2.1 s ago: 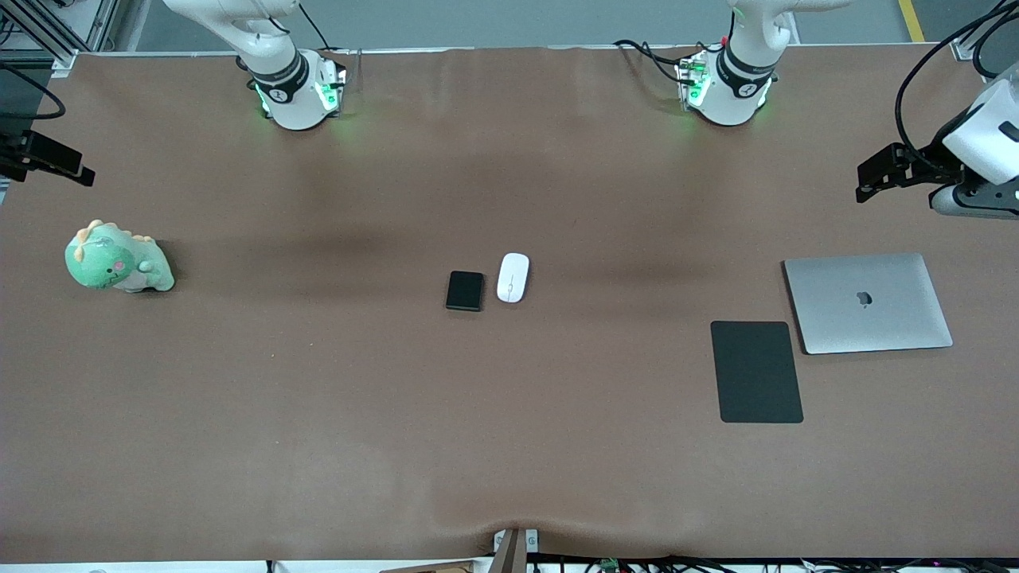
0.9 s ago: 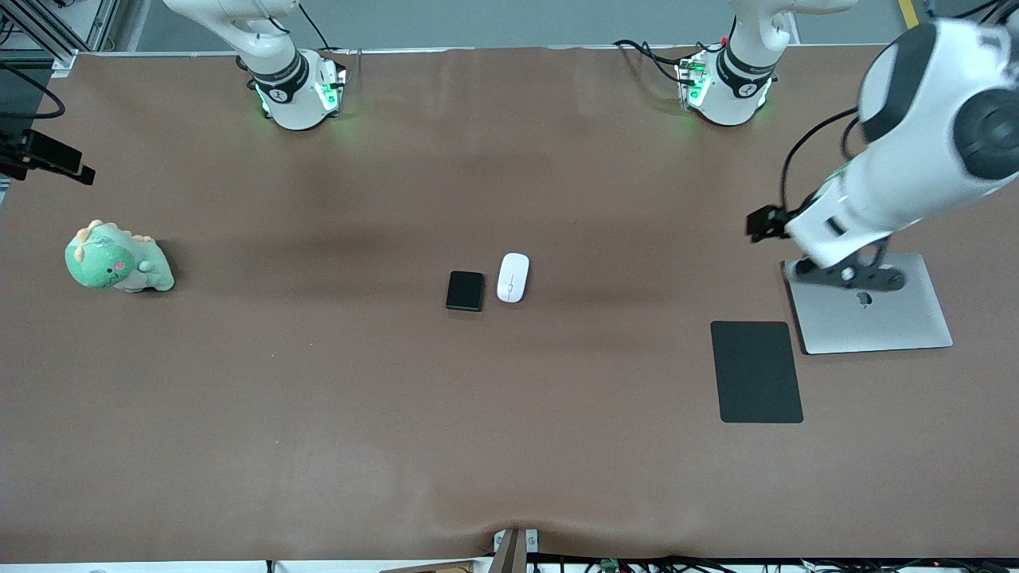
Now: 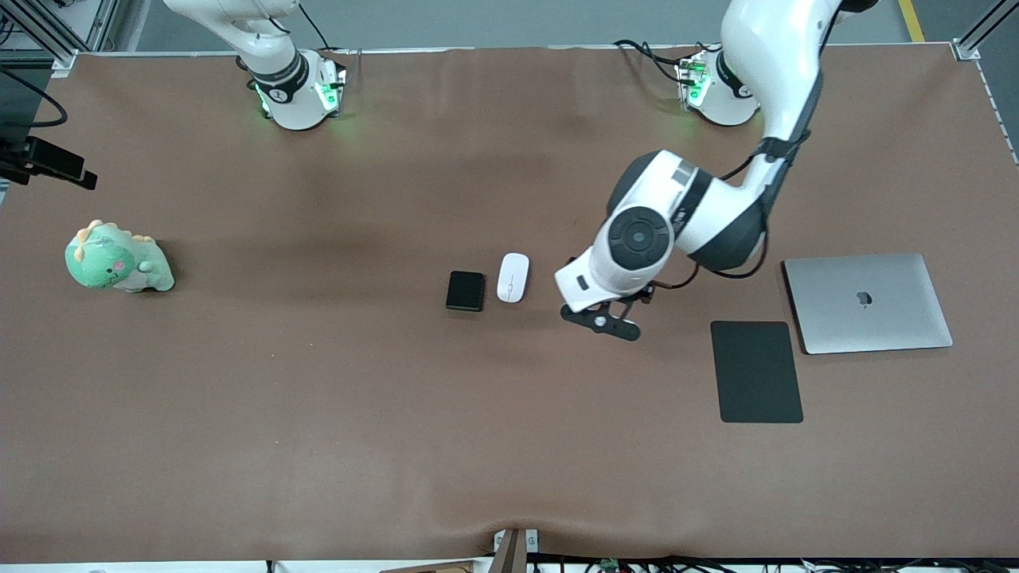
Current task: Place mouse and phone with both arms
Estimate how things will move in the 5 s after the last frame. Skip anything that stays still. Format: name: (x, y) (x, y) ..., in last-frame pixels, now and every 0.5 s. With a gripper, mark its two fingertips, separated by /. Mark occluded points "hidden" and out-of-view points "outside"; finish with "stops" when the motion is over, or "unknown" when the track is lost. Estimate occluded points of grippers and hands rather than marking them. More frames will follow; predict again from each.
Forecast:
white computer mouse: (513, 277) hidden hidden hidden hidden hidden hidden hidden (714, 362) (765, 361) (771, 367)
robot's left gripper: (580, 280)/(626, 295) (516, 270)/(559, 280) (498, 269)/(538, 279) (494, 269)/(534, 279) (497, 270)/(535, 278) (498, 275)/(524, 279) (506, 294)/(532, 296) (578, 344)/(608, 340) (707, 367)/(738, 362) (753, 361)/(783, 359) (754, 366)/(783, 366)
robot's right gripper: (32, 179)/(94, 183) (52, 207)/(111, 211) (63, 221)/(121, 225) (122, 242)/(174, 244) (173, 264)/(222, 262) (255, 291)/(302, 282) (320, 302)/(363, 294) (404, 295)/(445, 297) (443, 288)/(484, 288) stops

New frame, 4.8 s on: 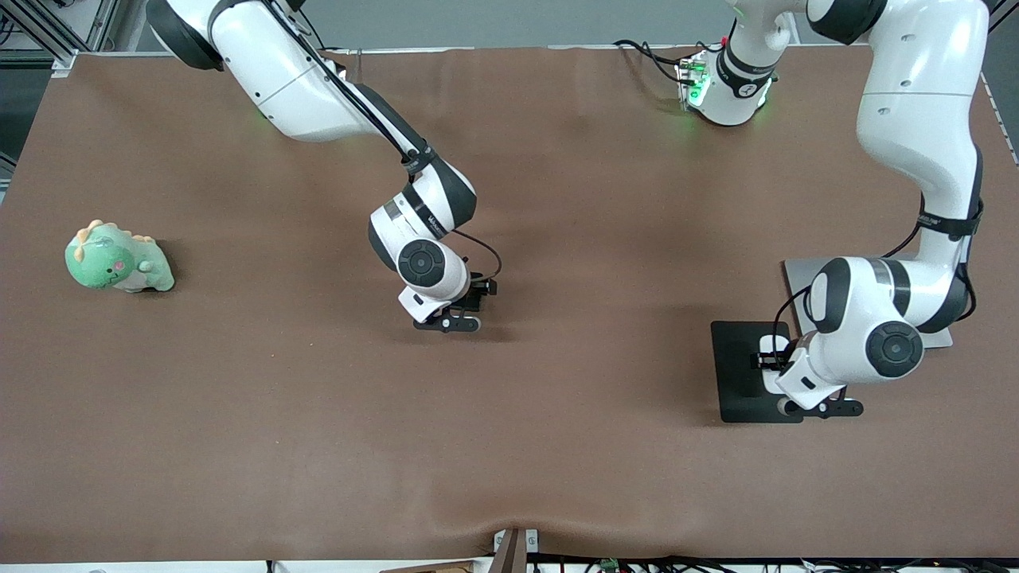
small black phone: (465, 290) (465, 290) (450, 287) (397, 286) (320, 279) (268, 271) (247, 273) stops
robot's left gripper: (760, 364)/(789, 363) (749, 371)/(777, 372) (751, 378)/(795, 381) (790, 363)/(843, 366) (826, 298)/(887, 299) (844, 230)/(910, 232) (864, 215)/(930, 217) (869, 196)/(935, 202) stops
robot's right gripper: (444, 288)/(484, 289) (444, 288)/(484, 289) (444, 289)/(476, 291) (386, 284)/(421, 288) (299, 275)/(334, 277) (248, 270)/(281, 270) (224, 274)/(256, 273) (221, 272)/(257, 270) (184, 292)/(229, 289) (111, 327)/(170, 325) (65, 276)/(139, 274)

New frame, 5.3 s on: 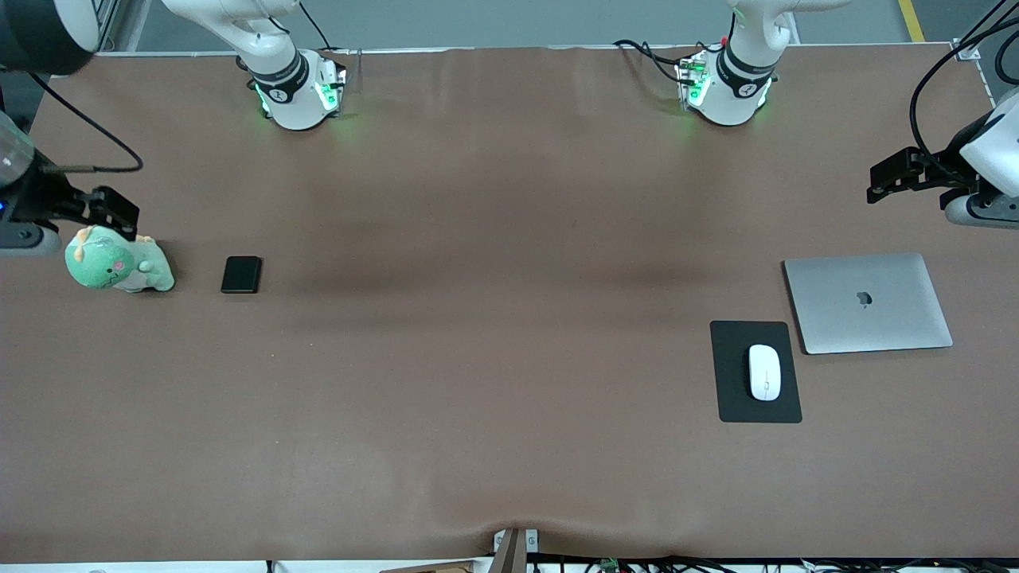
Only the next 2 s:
robot's right gripper: (59, 234)/(132, 234) (40, 181)/(107, 185) (41, 180)/(104, 182) (30, 188)/(93, 185) (32, 193)/(95, 189)

